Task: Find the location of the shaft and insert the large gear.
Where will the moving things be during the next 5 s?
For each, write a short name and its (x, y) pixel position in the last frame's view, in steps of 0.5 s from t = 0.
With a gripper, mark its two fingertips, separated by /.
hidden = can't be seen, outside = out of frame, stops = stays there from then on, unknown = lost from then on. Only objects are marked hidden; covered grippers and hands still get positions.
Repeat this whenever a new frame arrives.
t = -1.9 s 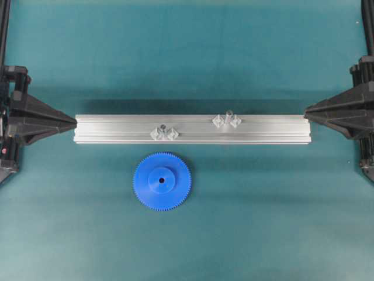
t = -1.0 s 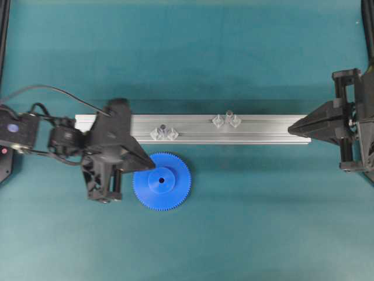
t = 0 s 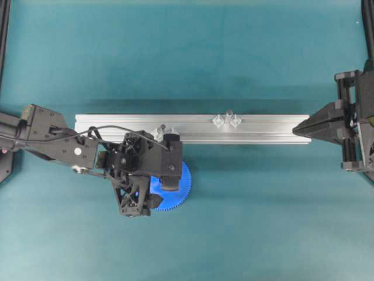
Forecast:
large blue gear: (162, 181) (162, 181) (162, 181) (162, 181) (162, 181) (171, 180) (190, 167) (225, 121) (229, 113) stops
left gripper: (163, 199)/(164, 163) (161, 197)/(164, 164) (162, 195)/(164, 167) (162, 194)/(164, 167) (162, 194)/(164, 167) (170, 192)/(173, 166) (187, 179)/(193, 152) (223, 131)/(226, 105) (228, 123)/(229, 98) (230, 123)/(231, 97) (231, 122)/(233, 96)
right gripper: (293, 129)/(293, 132) (298, 129)/(298, 132) (301, 129)/(301, 132) (303, 129)/(303, 132) (303, 129)/(303, 132) (306, 129)/(306, 131) (310, 128)/(310, 131) (320, 126)/(320, 129) (322, 124)/(322, 127) stops

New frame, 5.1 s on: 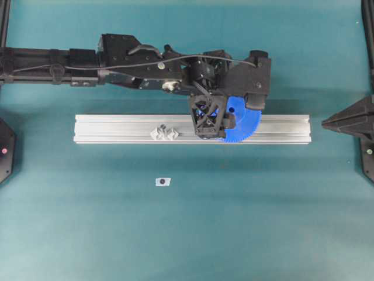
left gripper: (231, 121)/(233, 96) (231, 121)/(232, 96) (231, 125)/(231, 99) (230, 121)/(231, 97) (230, 121)/(231, 96) (231, 121)/(232, 95) (233, 119)/(232, 91) (231, 121)/(228, 91) (225, 123)/(221, 90) (213, 127)/(209, 90) (195, 130)/(191, 92)

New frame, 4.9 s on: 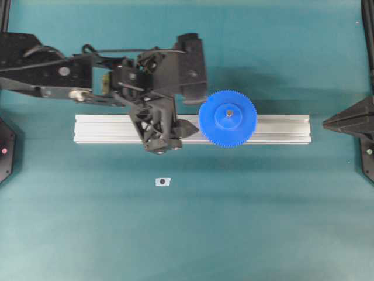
left gripper: (199, 129)/(195, 91) (185, 131)/(181, 95) stops

